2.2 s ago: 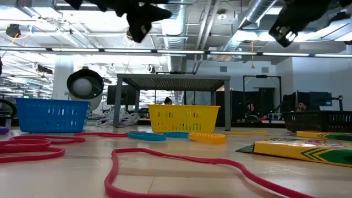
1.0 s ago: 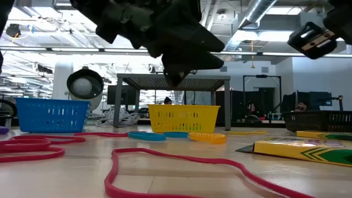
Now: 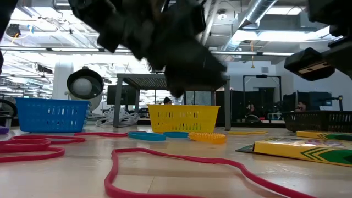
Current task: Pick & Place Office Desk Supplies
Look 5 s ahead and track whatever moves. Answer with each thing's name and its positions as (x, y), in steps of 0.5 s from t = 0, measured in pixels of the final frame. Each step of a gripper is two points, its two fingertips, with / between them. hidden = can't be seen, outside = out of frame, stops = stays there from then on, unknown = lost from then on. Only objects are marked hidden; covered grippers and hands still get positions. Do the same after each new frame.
yellow and green Crayola box: (310, 151) (310, 151) (310, 151) (310, 151) (310, 151) (304, 150) (300, 148) (298, 148) (300, 149) (297, 144) (295, 140)
robot's left gripper: (223, 87)/(222, 75) (225, 113)/(220, 113) (236, 121)/(231, 122) (245, 136)/(239, 139) (246, 137)/(240, 140) (247, 136)/(242, 139) (242, 141)/(236, 144) (236, 146)/(232, 148) (234, 147)/(232, 148) stops
robot's right gripper: outside outside outside outside outside outside outside outside outside outside/(338, 143) (332, 140)/(306, 139)

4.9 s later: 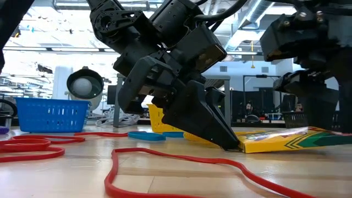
yellow and green Crayola box: (295, 140) (292, 138) (270, 114) (263, 104) (264, 102) (262, 99) (286, 135) (293, 144) stops
robot's left gripper: (233, 148)/(230, 149) (232, 148)/(230, 149) (231, 149)/(228, 149) (232, 145)/(229, 145) (232, 144)/(230, 144) (233, 142)/(233, 142) (233, 141)/(233, 141) (233, 140)/(233, 140) (234, 141)/(233, 140) (235, 142)/(232, 140) (221, 71)/(219, 65)
robot's right gripper: (335, 140)/(309, 139) (318, 135)/(295, 132) (292, 110)/(273, 109) (268, 95)/(255, 95) (273, 93)/(263, 93) (277, 73)/(276, 73) (287, 65)/(281, 66) (310, 61)/(297, 65) (311, 79)/(284, 89) (307, 95)/(280, 103) (280, 90)/(271, 92)

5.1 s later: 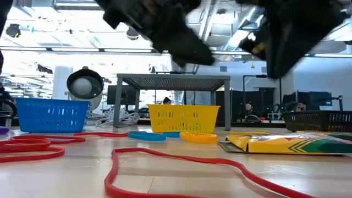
yellow spiral coil band: (199, 137) (199, 137) (199, 137) (199, 137) (199, 137) (199, 137) (199, 137) (198, 137) (195, 136) (189, 112) (183, 82)
robot's left gripper: (210, 61)/(207, 56) (169, 97)/(167, 94) (168, 91)/(166, 89) (158, 43)/(157, 39) (147, 49)/(146, 45) stops
robot's right gripper: (273, 76)/(269, 77) (232, 49)/(229, 53) (222, 105)/(219, 108) (213, 119)/(210, 120) (205, 112)/(198, 116) (204, 116)/(195, 118) (205, 140)/(199, 139) (202, 143)/(198, 142) (201, 136)/(201, 136) (196, 89)/(196, 89) (187, 74)/(187, 74)

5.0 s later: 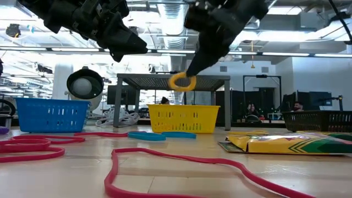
yellow spiral coil band: (183, 82) (182, 111) (182, 127) stops
robot's left gripper: (147, 50)/(146, 46) (146, 52)/(145, 47) (145, 53)/(144, 49) (145, 53)/(144, 49) (145, 53)/(143, 48) (143, 50)/(140, 44) (150, 82)/(146, 79) (141, 98)/(133, 96) (150, 119)/(135, 120) (149, 135)/(135, 139) (147, 137)/(141, 139)
robot's right gripper: (187, 74)/(187, 74) (187, 102)/(187, 102) (183, 97)/(182, 98) (181, 90)/(181, 94) (188, 41)/(188, 43) outside outside outside stops

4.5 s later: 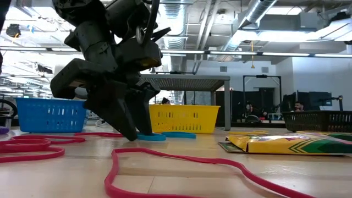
blue rubber wristband: (147, 136) (147, 136) (153, 126) (163, 68) (169, 15) (170, 10) (171, 5) hidden hidden hidden (180, 2)
robot's left gripper: (149, 135)/(135, 139) (147, 137)/(141, 139) (148, 132)/(148, 132) (173, 28)/(173, 28) outside outside outside outside outside stops

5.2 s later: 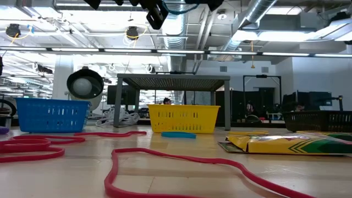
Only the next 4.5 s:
blue rubber wristband: (180, 2) (228, 7) (271, 42) (284, 32) (298, 59) (310, 83) (313, 97) (313, 102) hidden hidden
robot's left gripper: outside outside (165, 11)/(164, 7) (143, 3)/outside outside stops
robot's right gripper: outside (220, 1)/(220, 1) (265, 46)/(265, 46) (278, 37)/(278, 37) (307, 61)/(307, 61) (311, 85)/(311, 85) (312, 97)/(312, 97) (314, 106)/(314, 106) (316, 108)/(316, 108) (317, 107)/(321, 106)

